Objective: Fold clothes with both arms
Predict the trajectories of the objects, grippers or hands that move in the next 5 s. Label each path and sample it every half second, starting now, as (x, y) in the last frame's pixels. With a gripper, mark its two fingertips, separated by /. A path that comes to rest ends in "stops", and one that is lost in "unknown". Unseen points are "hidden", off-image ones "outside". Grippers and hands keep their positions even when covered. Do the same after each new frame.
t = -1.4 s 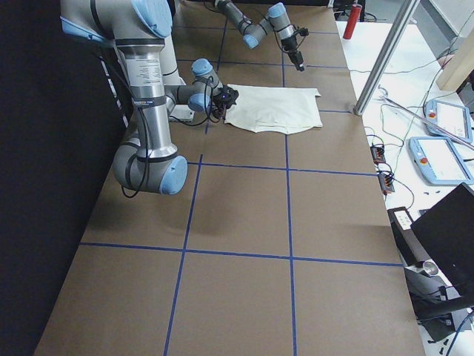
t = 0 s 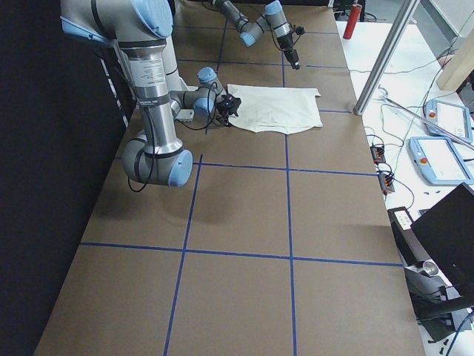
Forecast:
white shirt: (275, 108) (275, 108) (275, 108) (276, 108) (275, 109) (275, 109) (275, 109) (275, 109) (264, 107) (261, 107) (266, 109)
robot's left gripper: (296, 68)/(299, 69) (296, 68)/(299, 69) (282, 69)/(285, 69) (248, 76)/(251, 77) (238, 81)/(241, 84) (233, 85)/(236, 87) (233, 86)/(236, 88) (234, 87)/(234, 87) (231, 76)/(231, 76) (229, 67)/(230, 67) (257, 70)/(257, 70)
robot's right gripper: (238, 116)/(230, 126) (233, 121)/(232, 122) (233, 115)/(233, 116) (233, 115)/(232, 116) (231, 118)/(230, 118) (231, 117)/(231, 118) (231, 117)/(231, 118) (231, 117)/(231, 117) (224, 112)/(224, 113) (226, 99)/(225, 100) (251, 102)/(250, 103)

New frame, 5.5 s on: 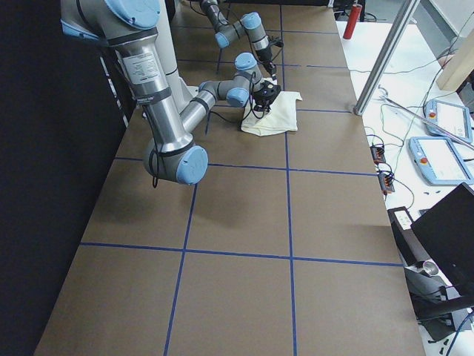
robot's left gripper: (276, 79)/(276, 79) (277, 82)/(277, 82) (280, 84)/(280, 84) (281, 88)/(282, 88) (285, 86)/(285, 86) (289, 83)/(289, 83) (293, 85)/(293, 86) (295, 80)/(298, 83) (284, 89)/(285, 89) (281, 87)/(281, 87) (281, 87)/(282, 87)
robot's right gripper: (269, 110)/(269, 111) (271, 113)/(271, 113) (274, 119)/(273, 120) (275, 123)/(274, 123) (277, 122)/(277, 123) (280, 123)/(279, 124) (283, 124)/(282, 126) (289, 113)/(282, 123) (285, 104)/(277, 118) stops

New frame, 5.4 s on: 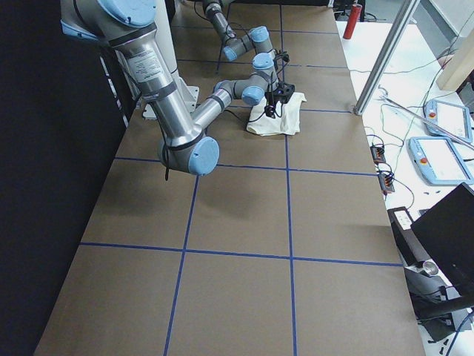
robot's left gripper: (280, 92)/(281, 92) (292, 97)/(292, 97) (313, 89)/(313, 89) (322, 68)/(322, 68) (302, 49)/(302, 49) (285, 27)/(285, 27) outside outside outside outside outside
robot's right gripper: (283, 104)/(275, 118) (282, 104)/(274, 118) (280, 106)/(272, 120) (279, 106)/(271, 120) (288, 117)/(281, 132) (302, 140)/(297, 159) (305, 168)/(305, 191) (284, 190)/(285, 214) (277, 196)/(278, 220) (273, 199)/(274, 223) (266, 206)/(267, 231)

